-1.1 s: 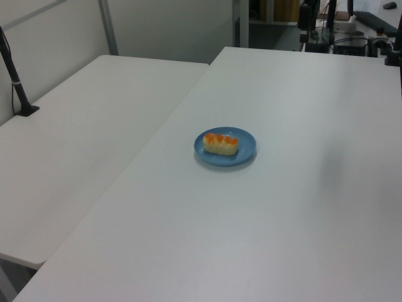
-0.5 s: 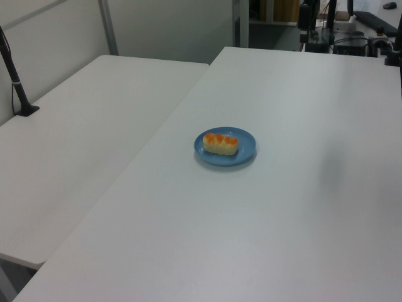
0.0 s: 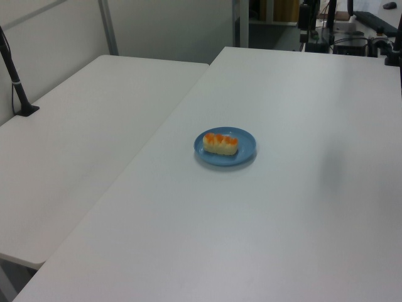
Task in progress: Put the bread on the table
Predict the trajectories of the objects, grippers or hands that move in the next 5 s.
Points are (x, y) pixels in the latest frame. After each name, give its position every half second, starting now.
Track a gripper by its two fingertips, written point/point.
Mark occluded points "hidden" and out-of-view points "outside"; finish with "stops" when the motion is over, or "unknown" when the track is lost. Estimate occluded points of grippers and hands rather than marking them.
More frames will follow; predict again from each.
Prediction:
bread loaf with orange top: (220, 144) (220, 144) (220, 144) (220, 144) (220, 144) (220, 144) (220, 144) (220, 144) (219, 138) (228, 108) (245, 102)
gripper: (312, 30)/(304, 42) (312, 30)/(305, 42) (311, 34)/(304, 47) (304, 41)/(297, 53) (273, 70)/(265, 82) (247, 106)/(239, 119) (232, 129)/(224, 143) (228, 142)/(220, 156) (221, 144)/(218, 149) (233, 110)/(231, 114) (254, 105)/(252, 111)

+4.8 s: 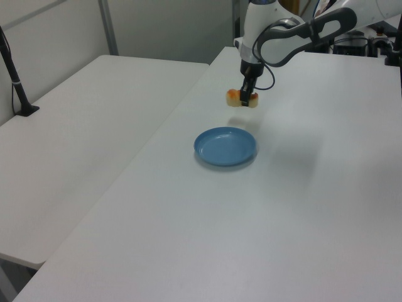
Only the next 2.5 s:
bread loaf with orange top: (242, 98) (250, 109) stops
gripper: (248, 103)/(246, 107) (255, 106)/(250, 118) (252, 85)/(245, 99) (273, 57)/(266, 71) (294, 42)/(288, 55) (296, 43)/(290, 56)

